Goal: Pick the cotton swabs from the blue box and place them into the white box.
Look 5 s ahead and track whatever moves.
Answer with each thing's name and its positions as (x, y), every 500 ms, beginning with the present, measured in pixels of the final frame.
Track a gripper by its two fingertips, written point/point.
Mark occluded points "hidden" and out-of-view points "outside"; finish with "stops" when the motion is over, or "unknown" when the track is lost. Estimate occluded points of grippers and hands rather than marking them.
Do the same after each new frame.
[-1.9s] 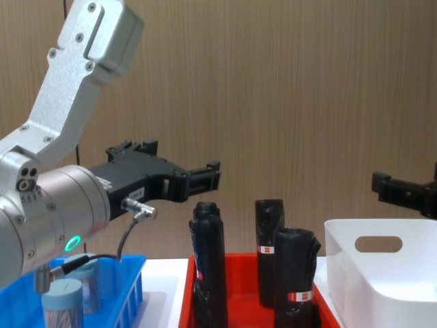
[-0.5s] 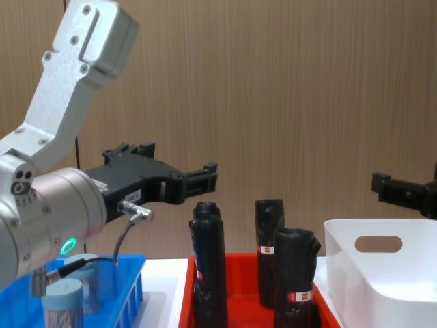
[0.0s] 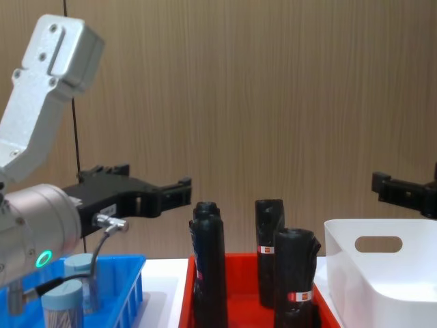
toothpick jar with blue lid: (63, 314) (63, 314) (63, 314) (63, 314) (63, 314) (63, 314) (63, 314) (63, 314) (63, 314) (61, 310) (68, 283)
left gripper: (186, 187)/(124, 172) (138, 213)/(74, 206) (98, 246)/(40, 240) (57, 279)/(5, 275) (79, 276)/(28, 272) (94, 274)/(44, 270) (90, 283)/(40, 277) (96, 290)/(48, 283) (97, 293)/(56, 286) (88, 290)/(59, 285) (92, 266)/(65, 261)

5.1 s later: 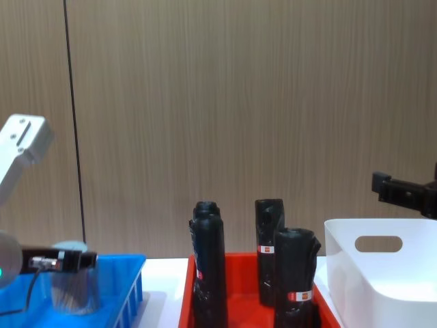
toothpick jar with blue lid: (70, 277) (102, 238) (147, 229) (193, 220) (237, 230) (267, 250) (275, 258) (277, 260) stops
left gripper: (94, 260)/(66, 255) (123, 223)/(94, 217) (165, 213)/(136, 206) (208, 204)/(178, 195) (251, 212)/(221, 202) (282, 231)/(253, 218) (290, 239)/(261, 223) (292, 242)/(263, 226) stops
right gripper: (378, 182)/(436, 172) (378, 182)/(436, 172) (378, 182)/(436, 172) (378, 182)/(436, 172) (378, 182)/(436, 172) (378, 182)/(436, 172) (376, 182)/(436, 171) (368, 185)/(427, 170) (361, 202)/(410, 180) (363, 234)/(398, 205) (351, 252)/(378, 221)

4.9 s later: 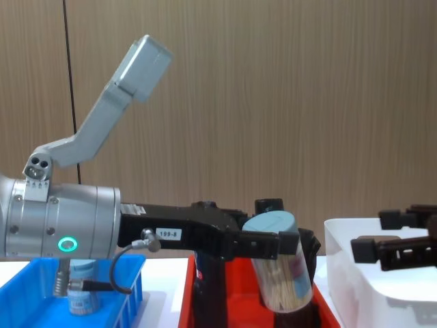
toothpick jar with blue lid: (277, 261) (277, 261) (277, 261) (277, 261) (277, 261) (277, 261) (277, 261) (274, 264) (290, 255) (306, 246) (335, 231)
right gripper: (358, 251)/(386, 220) (324, 260)/(349, 229) (302, 278)/(328, 244) (294, 281)/(320, 247) (283, 292)/(311, 257) (276, 291)/(303, 258) (267, 290)/(295, 256) (264, 288)/(288, 263) (281, 280)/(304, 256) (298, 271)/(320, 248) (326, 255)/(347, 236)

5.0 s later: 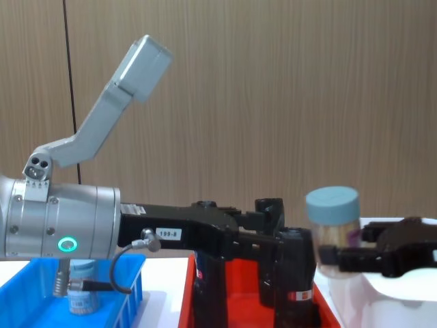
toothpick jar with blue lid: (335, 231) (370, 208) (399, 199) (410, 206) hidden hidden hidden hidden hidden hidden hidden
left gripper: (297, 248)/(258, 221) (297, 248)/(258, 221) (297, 248)/(258, 221) (297, 248)/(258, 221) (297, 248)/(258, 221) (296, 247)/(255, 219) (287, 240)/(243, 211) (274, 226)/(224, 199) (257, 209)/(204, 183) (237, 190)/(179, 166) (221, 175)/(160, 152)
right gripper: (326, 255)/(347, 236) (359, 231)/(382, 214) (388, 220)/(411, 205) (399, 230)/(427, 213) (398, 235)/(432, 213) (392, 233)/(428, 211) (380, 225)/(423, 203) (371, 208)/(423, 190) (375, 189)/(433, 176) (378, 182)/(436, 172) (378, 182)/(436, 172)

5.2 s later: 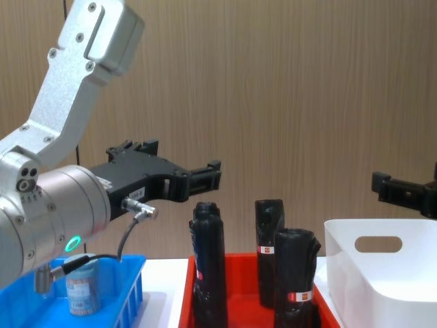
right gripper: (378, 182)/(436, 172) (378, 182)/(436, 172) (370, 183)/(431, 172) (354, 190)/(414, 178) (326, 208)/(380, 197) (303, 228)/(353, 217) (286, 244)/(334, 233) (280, 249)/(327, 238) (277, 253)/(319, 241) (277, 257)/(307, 245) (280, 248)/(302, 239)

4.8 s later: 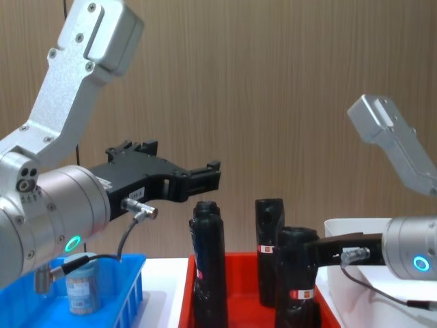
black garbage bag roll: (298, 289) (298, 272) (307, 227) (329, 172) (367, 148) (393, 174) hidden hidden hidden hidden hidden
right gripper: (279, 256)/(300, 247) (281, 235)/(304, 228) (297, 186)/(319, 182) (324, 128)/(345, 128) (361, 106)/(383, 107) (384, 136)/(407, 135) (382, 149)/(415, 144) (380, 161)/(423, 154) (377, 172)/(429, 162) (376, 179)/(432, 168) (376, 182)/(434, 170)

